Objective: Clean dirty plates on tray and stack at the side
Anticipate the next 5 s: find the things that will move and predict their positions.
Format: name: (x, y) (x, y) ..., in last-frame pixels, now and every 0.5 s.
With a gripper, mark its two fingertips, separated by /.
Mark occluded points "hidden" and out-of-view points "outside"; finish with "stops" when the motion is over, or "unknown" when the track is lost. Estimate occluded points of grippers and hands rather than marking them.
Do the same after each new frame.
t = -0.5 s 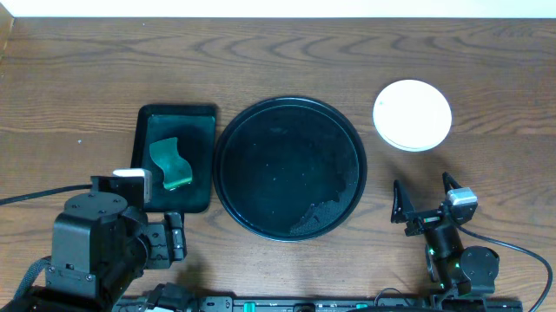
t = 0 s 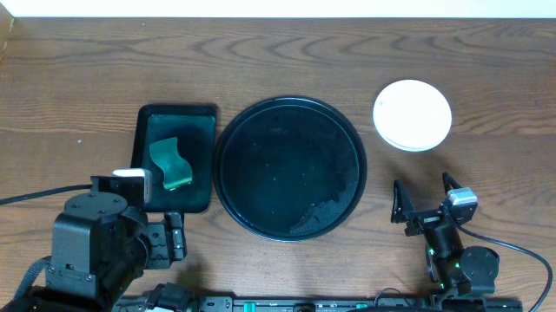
robot's left gripper: (131, 213)/(180, 213) (131, 213)/(180, 213) (131, 213)/(180, 213) (131, 216)/(180, 216) (131, 163)/(179, 159) (149, 172)/(190, 169) (158, 169)/(197, 168) (164, 179)/(201, 176) stops

